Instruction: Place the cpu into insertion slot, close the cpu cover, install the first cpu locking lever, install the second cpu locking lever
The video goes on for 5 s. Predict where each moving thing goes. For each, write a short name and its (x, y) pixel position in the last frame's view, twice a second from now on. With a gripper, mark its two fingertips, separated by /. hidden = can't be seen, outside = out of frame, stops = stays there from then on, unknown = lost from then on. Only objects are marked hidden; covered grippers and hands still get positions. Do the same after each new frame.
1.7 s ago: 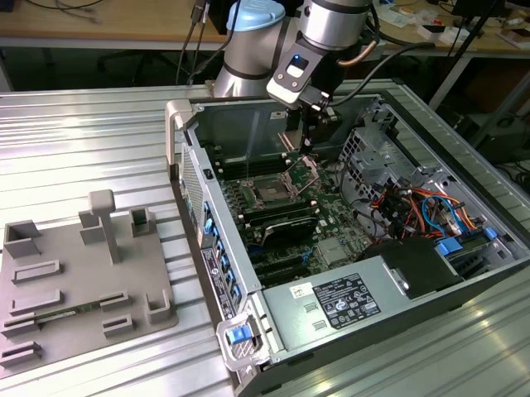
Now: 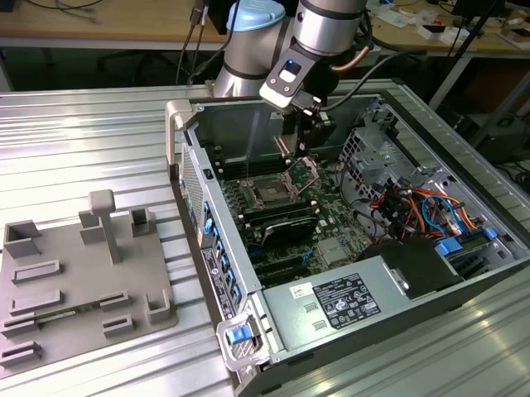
cpu chip: (290, 146) (289, 146) (289, 146) (289, 146) (289, 146) (288, 149) (285, 154) (283, 158) (281, 163) stops
gripper: (300, 152)/(289, 134) (300, 153)/(288, 134) (300, 153)/(288, 134) (300, 153)/(288, 134) (300, 153)/(288, 134) (298, 156)/(287, 138) (296, 161)/(285, 143) (292, 166)/(282, 148) (290, 169)/(280, 151) stops

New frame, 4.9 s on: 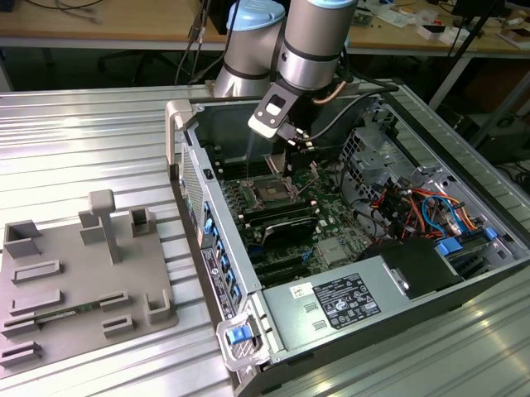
cpu chip: (280, 165) (280, 166) (279, 168) (278, 171) (277, 174) (276, 177) (276, 178) (275, 179) (275, 181) stops
gripper: (290, 171)/(280, 153) (290, 171)/(279, 153) (288, 173)/(278, 155) (286, 177)/(276, 159) (285, 180)/(275, 162) (284, 183)/(274, 166) (284, 183)/(274, 166) (283, 184)/(273, 166) (282, 186)/(272, 169) (281, 189)/(272, 172) (280, 191)/(271, 173)

